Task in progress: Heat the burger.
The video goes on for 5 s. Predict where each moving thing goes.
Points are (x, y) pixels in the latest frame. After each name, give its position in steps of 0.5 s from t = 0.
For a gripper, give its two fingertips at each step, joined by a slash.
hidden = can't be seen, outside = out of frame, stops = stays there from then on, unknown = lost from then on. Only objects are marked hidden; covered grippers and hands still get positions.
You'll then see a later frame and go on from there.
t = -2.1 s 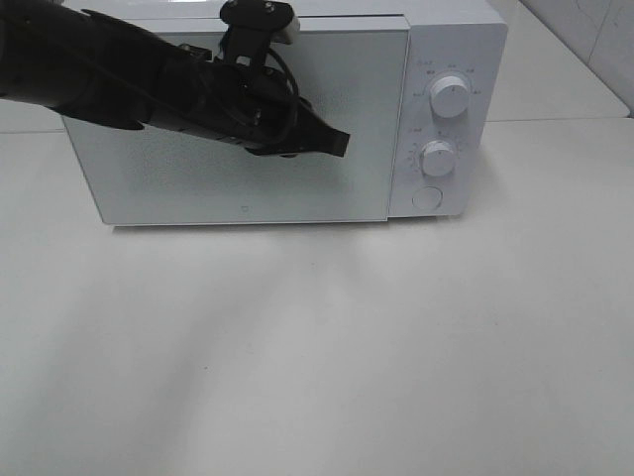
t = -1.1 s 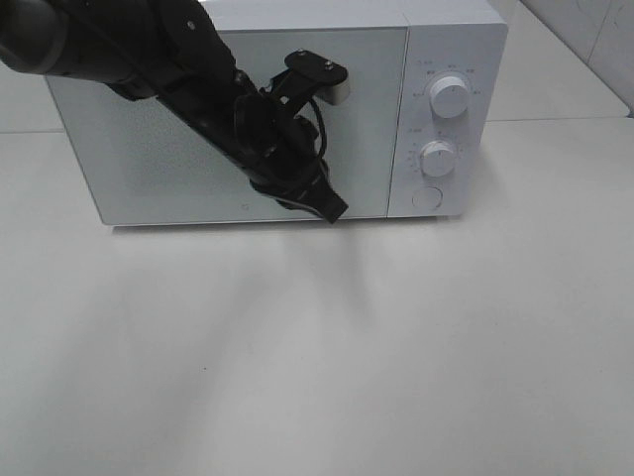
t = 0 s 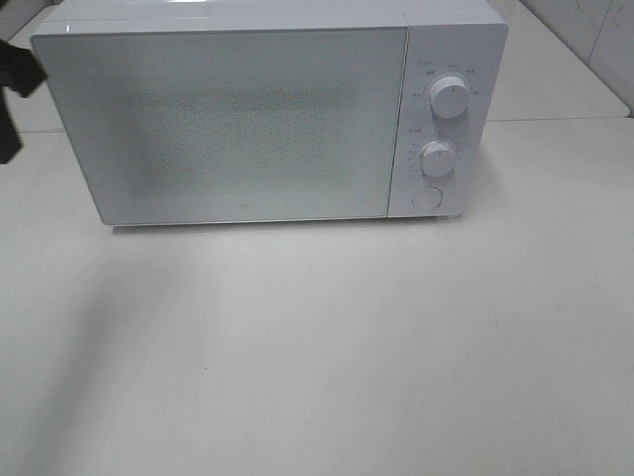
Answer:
right gripper: outside outside outside outside outside outside outside (541, 146)/(561, 96) (462, 167)/(499, 137) (419, 165)/(480, 155) (418, 171)/(477, 165)

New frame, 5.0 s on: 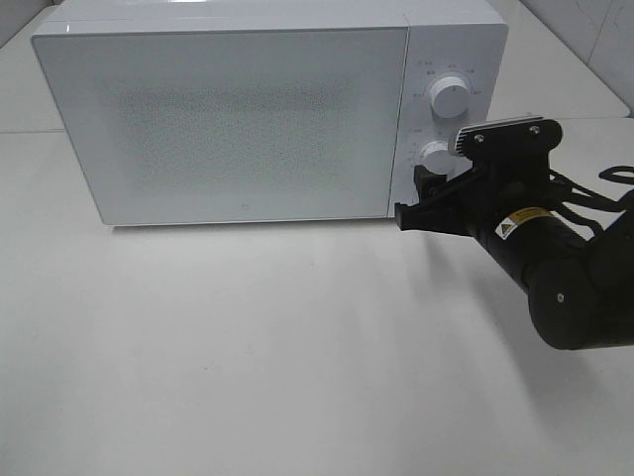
right gripper: (419, 173)/(477, 167) (411, 157)/(468, 153) (408, 158)/(465, 155) (410, 162)/(464, 158) (415, 167)/(464, 163) (416, 166)/(464, 162) (412, 165)/(461, 162) (413, 165)/(459, 162) (416, 164)/(457, 163) (419, 164)/(456, 164) (427, 151)/(447, 173)

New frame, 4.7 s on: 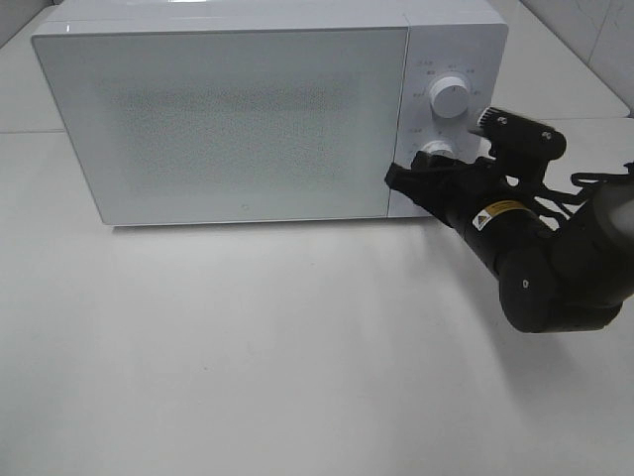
right gripper: (420, 158)/(455, 169) (433, 145)/(441, 178) (439, 144)/(434, 178) (419, 155)/(424, 156) (400, 167)/(414, 133) (400, 182)/(422, 157) (467, 182)/(512, 183) (559, 179)/(605, 179) outside outside outside

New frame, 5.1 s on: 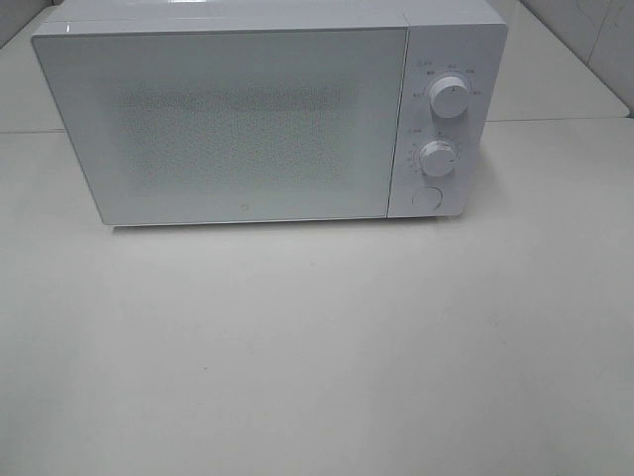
right gripper: outside outside outside outside outside (609, 177)/(620, 135) (515, 181)/(527, 150) (430, 207)/(439, 184) (405, 224)/(415, 206) (420, 206)/(427, 205) (427, 204)/(431, 210)

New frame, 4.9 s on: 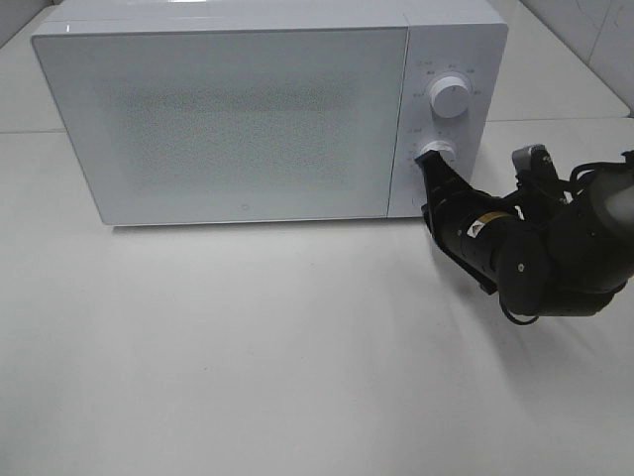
white microwave door: (235, 128) (233, 135) (232, 141) (211, 174) (178, 204) (145, 231) (139, 236) stops
right gripper: (427, 204)/(431, 210) (426, 201)/(430, 207) (425, 198)/(429, 204) (424, 196)/(428, 202) (411, 202)/(418, 202) (397, 209)/(406, 202) (415, 232)/(423, 222) (415, 242)/(424, 230) (378, 228)/(390, 215) (341, 215)/(355, 200) (299, 212)/(312, 186)

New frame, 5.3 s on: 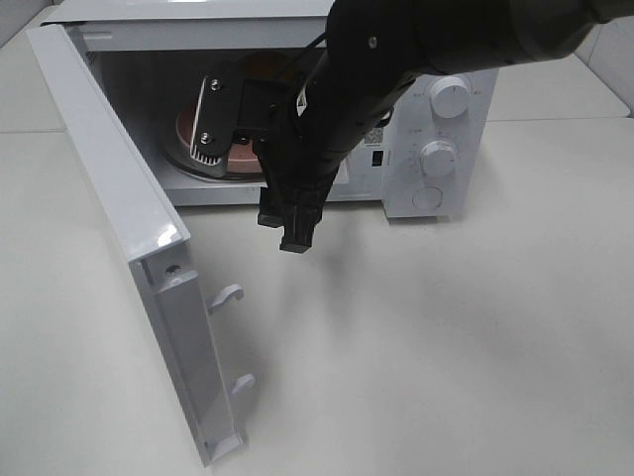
right gripper: (269, 220)/(277, 178) (241, 186)/(253, 144) (246, 171)/(254, 134) (241, 179)/(250, 138) (234, 188)/(244, 145) (236, 186)/(245, 144) (237, 206)/(246, 157) (235, 205)/(245, 157) (248, 200)/(256, 155) (254, 192)/(260, 158) (251, 184)/(255, 166)

